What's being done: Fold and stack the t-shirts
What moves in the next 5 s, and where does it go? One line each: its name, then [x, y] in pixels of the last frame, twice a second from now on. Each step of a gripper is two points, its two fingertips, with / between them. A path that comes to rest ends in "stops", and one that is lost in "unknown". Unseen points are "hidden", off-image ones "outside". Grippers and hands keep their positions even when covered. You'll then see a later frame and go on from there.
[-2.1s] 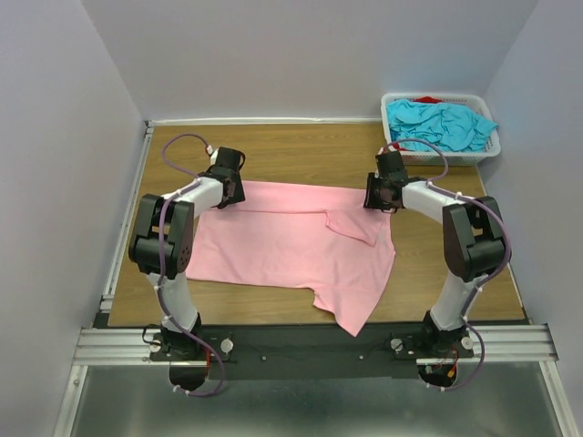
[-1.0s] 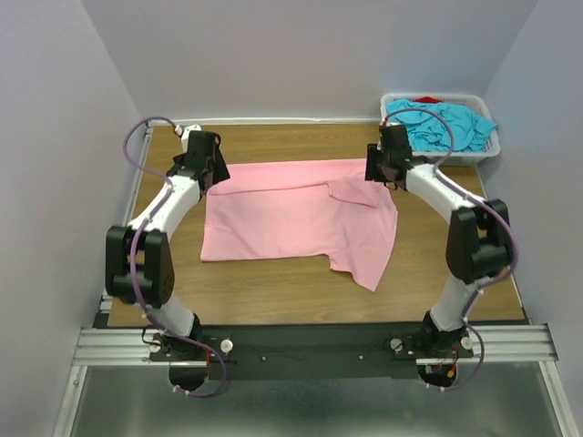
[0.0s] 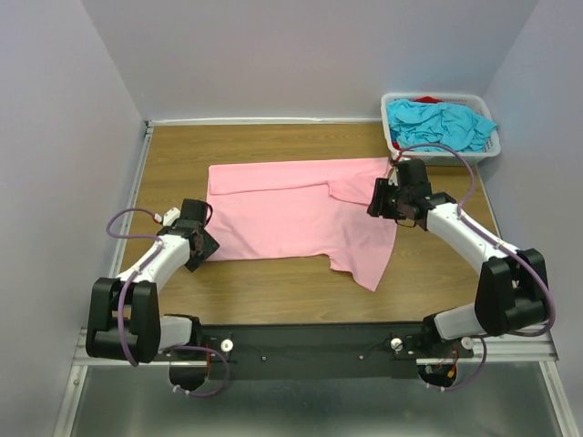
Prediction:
pink t-shirt: [302, 215] [302, 215] [302, 215] [302, 215] [302, 215] [302, 215] [303, 209] [303, 198] [302, 194] stops
robot's left gripper: [197, 263]/[211, 251] [204, 257]/[206, 256] [205, 254]/[205, 254] [206, 252]/[206, 252] [206, 252]/[206, 252] [206, 252]/[206, 252] [203, 233]/[203, 233] [203, 215]/[203, 215] [204, 209]/[204, 209] stops
robot's right gripper: [368, 211]/[383, 212] [369, 213]/[383, 214] [390, 235]/[404, 241] [389, 245]/[398, 249] [386, 247]/[393, 251] [389, 251]/[389, 251] [390, 226]/[390, 226] [388, 205]/[388, 205] [387, 195]/[387, 195] stops

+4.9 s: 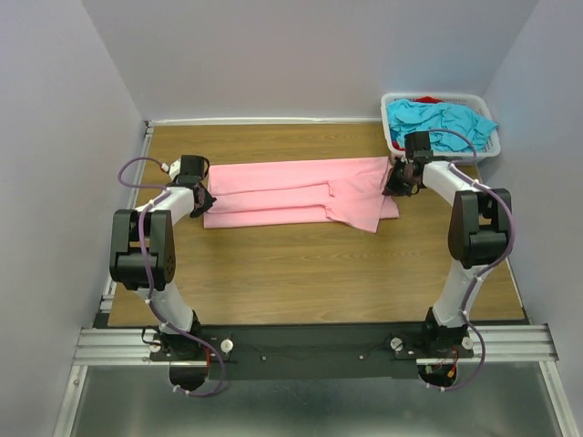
robot's left gripper: [205, 208]/[205, 208] [205, 205]/[205, 205] [205, 201]/[205, 201] [202, 204]/[209, 199] [177, 187]/[199, 175] [179, 199]/[206, 189] [182, 200]/[209, 191] [183, 201]/[209, 192] [185, 203]/[212, 194] [186, 204]/[213, 196] [202, 185]/[229, 179]
robot's right gripper: [385, 193]/[385, 193] [386, 194]/[386, 194] [386, 192]/[386, 192] [384, 190]/[390, 192] [385, 191]/[396, 197] [373, 224]/[381, 230] [372, 226]/[372, 226] [370, 185]/[370, 185] [365, 165]/[365, 165] [367, 160]/[368, 161] [375, 174]/[380, 178]

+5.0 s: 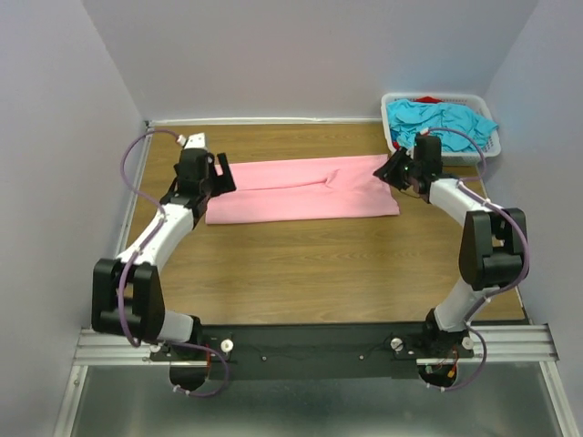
pink t-shirt: [302, 189] [302, 189] [296, 189] [281, 206] [275, 219] [280, 222] [281, 223] [290, 204] [291, 199] [291, 200] [309, 200]
white basket of teal and red shirts: [440, 128] [440, 128] [440, 128] [436, 126] [427, 134] [430, 138] stops
robot's left gripper: [203, 185]/[229, 179] [246, 166]/[267, 166] [238, 184]/[256, 182] [233, 223]/[252, 220] [240, 247]/[258, 243] [237, 240]/[259, 235] [217, 199]/[243, 196] stops
robot's right gripper: [375, 175]/[380, 178] [373, 197]/[378, 201] [368, 198]/[373, 202] [354, 179]/[359, 182] [335, 173]/[341, 176] [347, 174]/[356, 178] [318, 194]/[327, 197] [317, 171]/[327, 171] [309, 170]/[318, 169] [298, 232]/[304, 232] [328, 224]/[336, 224]

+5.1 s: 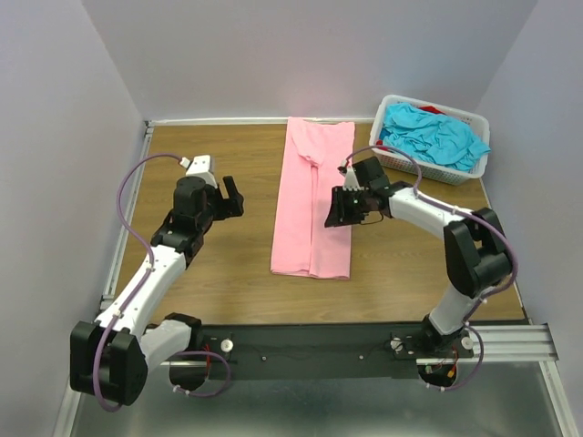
robot's left gripper: [215, 199]/[242, 197] [235, 216]/[261, 217] [249, 231]/[274, 234] [252, 241]/[277, 243] [253, 246]/[278, 249] [256, 252]/[282, 256] [259, 254]/[285, 259] [259, 255]/[285, 260] [260, 258]/[283, 264] [266, 267]/[280, 270] [270, 269]/[282, 272]
robot's right gripper: [325, 226]/[332, 226] [314, 258]/[316, 259] [312, 269]/[313, 270] [329, 262]/[331, 263] [344, 272]/[345, 272] [354, 262]/[361, 263] [349, 272]/[356, 273] [348, 278]/[352, 278] stops

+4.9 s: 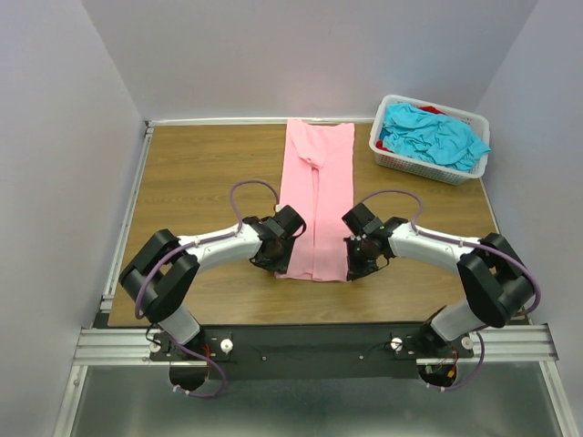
pink t-shirt: [316, 200] [315, 201] [307, 217] [305, 192] [307, 184] [307, 172] [306, 167] stops
robot's left gripper: [269, 269]/[282, 272] [277, 272]/[277, 272] [272, 290]/[272, 290] [277, 221]/[277, 221] [272, 190]/[272, 190] [271, 175]/[271, 175] [272, 173]/[272, 173] [272, 169]/[272, 169] [262, 168]/[273, 167] [276, 189]/[277, 189] [278, 200]/[280, 200]
robot's right gripper: [349, 278]/[349, 278] [349, 277]/[349, 277] [350, 285]/[350, 285] [337, 219]/[337, 219] [345, 189]/[345, 189] [345, 175]/[345, 175] [341, 176]/[341, 176] [341, 170]/[341, 170] [338, 169]/[342, 169] [325, 174]/[326, 174] [315, 167]/[317, 167]

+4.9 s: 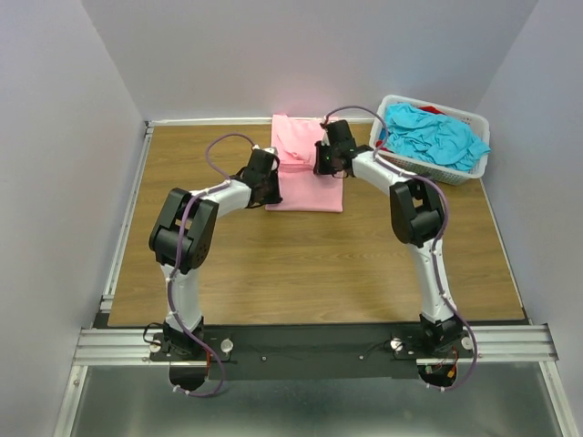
pink t-shirt: [306, 164] [299, 176] [288, 196] [288, 195] [290, 193] stops
robot's left gripper: [278, 199]/[280, 199] [272, 217]/[274, 217] [267, 215]/[269, 215] [258, 199]/[258, 199] [255, 200]/[256, 200] [268, 240]/[269, 240] [253, 232]/[256, 230] [238, 224]/[257, 221] [239, 228]/[259, 225] [240, 232]/[260, 230] [242, 239]/[263, 238]
robot's right gripper: [315, 171]/[317, 171] [322, 169]/[325, 169] [315, 193]/[318, 193] [314, 196]/[316, 197] [318, 196]/[321, 199] [316, 234]/[319, 238] [325, 223]/[331, 227] [332, 229]/[344, 230] [329, 235]/[340, 235] [331, 242]/[342, 241] [334, 242]/[334, 242]

